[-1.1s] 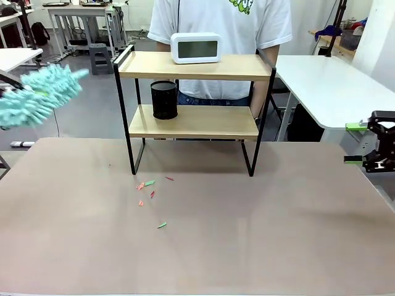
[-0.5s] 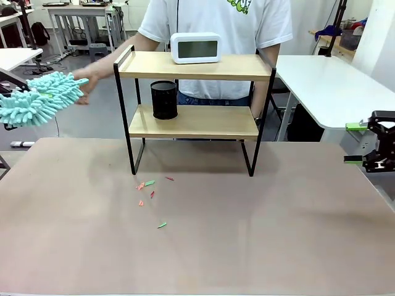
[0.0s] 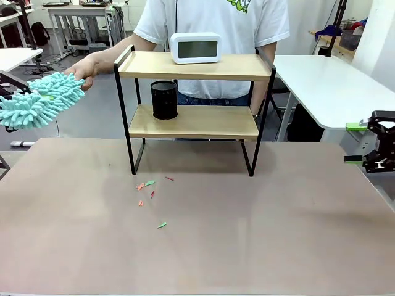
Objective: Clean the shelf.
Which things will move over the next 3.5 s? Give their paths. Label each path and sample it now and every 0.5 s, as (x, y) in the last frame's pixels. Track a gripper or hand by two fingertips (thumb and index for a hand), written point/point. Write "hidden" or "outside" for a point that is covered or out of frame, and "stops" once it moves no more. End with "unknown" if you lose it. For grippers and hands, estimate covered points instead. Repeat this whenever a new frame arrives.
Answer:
turquoise microfiber duster: (39, 101) (54, 100) (73, 90) (99, 68) (125, 46) (140, 33) (145, 32) (154, 32)
human hand on the left: (65, 75)/(78, 88) (74, 74)/(87, 89) (89, 74)/(101, 88) (113, 76)/(121, 87) (137, 77)/(142, 86) (151, 77)/(153, 84) (154, 75)/(157, 82) (161, 73)/(165, 80)
robot's left gripper: (56, 101)/(57, 107) (50, 87)/(53, 120) (78, 103)/(80, 131) (109, 132)/(109, 162) (105, 126)/(106, 156) stops

